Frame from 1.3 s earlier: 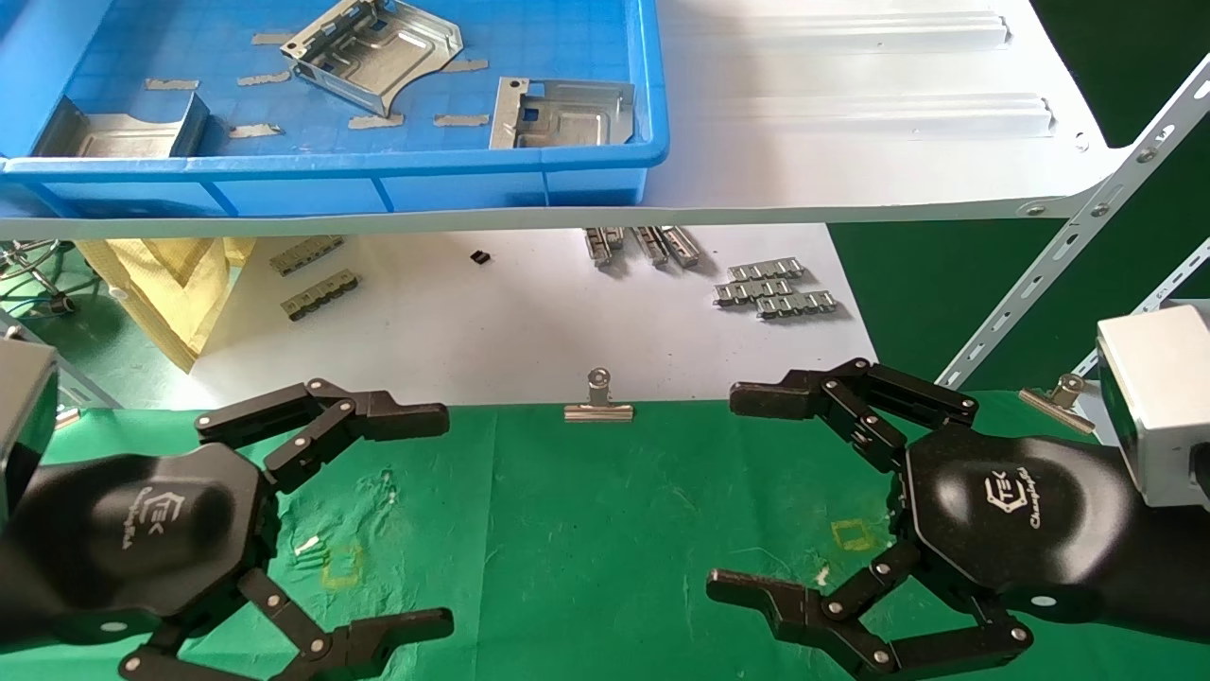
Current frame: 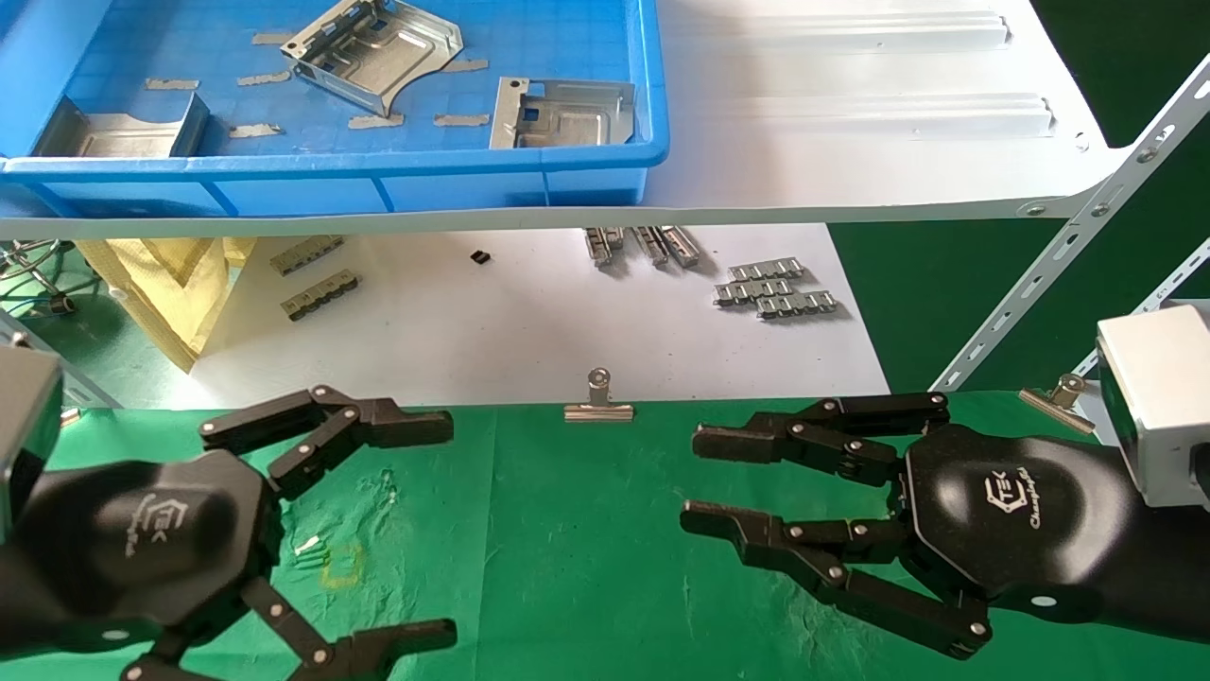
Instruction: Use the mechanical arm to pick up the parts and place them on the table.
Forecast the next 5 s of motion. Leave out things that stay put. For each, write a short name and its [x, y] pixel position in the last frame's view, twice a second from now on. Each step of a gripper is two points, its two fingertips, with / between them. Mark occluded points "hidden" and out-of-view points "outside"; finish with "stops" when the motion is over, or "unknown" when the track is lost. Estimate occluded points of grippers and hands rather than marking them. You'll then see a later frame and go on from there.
robot's left gripper: [444, 573]/[438, 407] [417, 170]/[372, 70] [374, 7]/outside [363, 24]/outside [343, 9]/outside outside outside outside [358, 12]/outside [341, 16]/outside outside
robot's right gripper: [693, 527]/[700, 436] [688, 492]/[690, 466] [688, 483]/[689, 474] [688, 486]/[689, 472] [690, 510]/[694, 450] [703, 554]/[711, 417] [718, 582]/[727, 401] stops

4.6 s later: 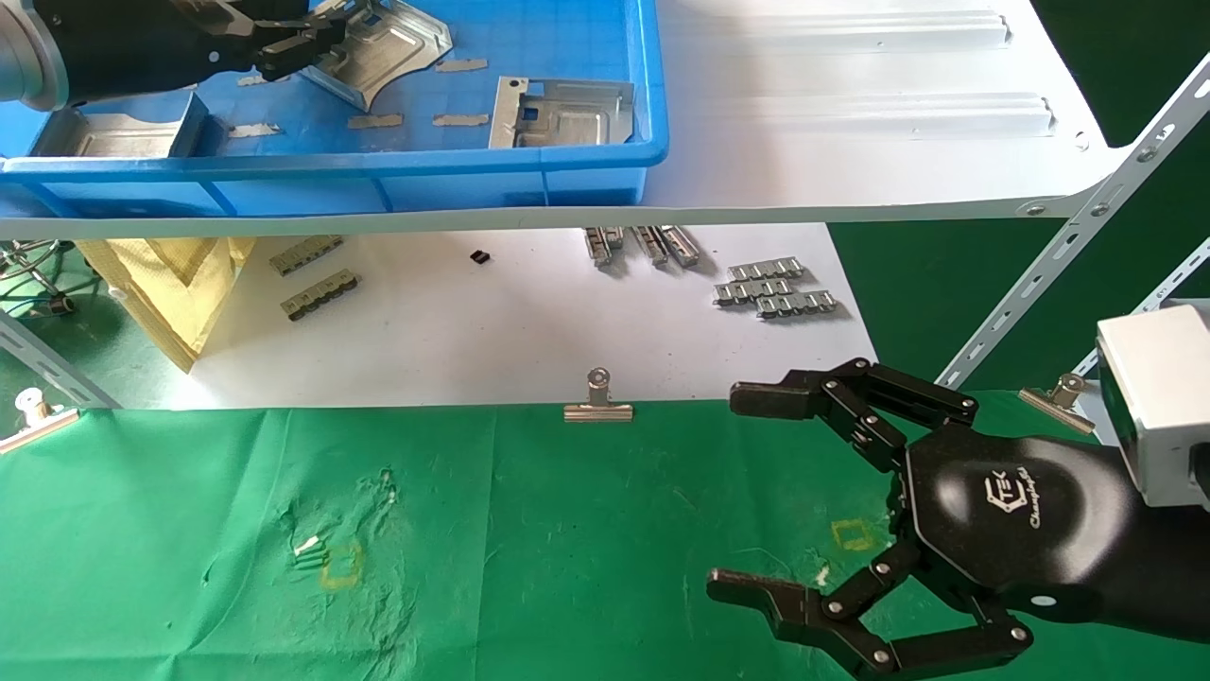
silver stamped metal bracket: [365, 47] hidden hidden [462, 187] [401, 474] [357, 570] stops
robot's left gripper: [337, 14]/outside outside outside [430, 86]/[424, 65] [398, 399]/[398, 383] [358, 510]/[359, 497] [346, 505]/[347, 488] [356, 471]/[345, 428] [357, 478]/[336, 405] [382, 479]/[358, 386] [406, 488]/[386, 380]

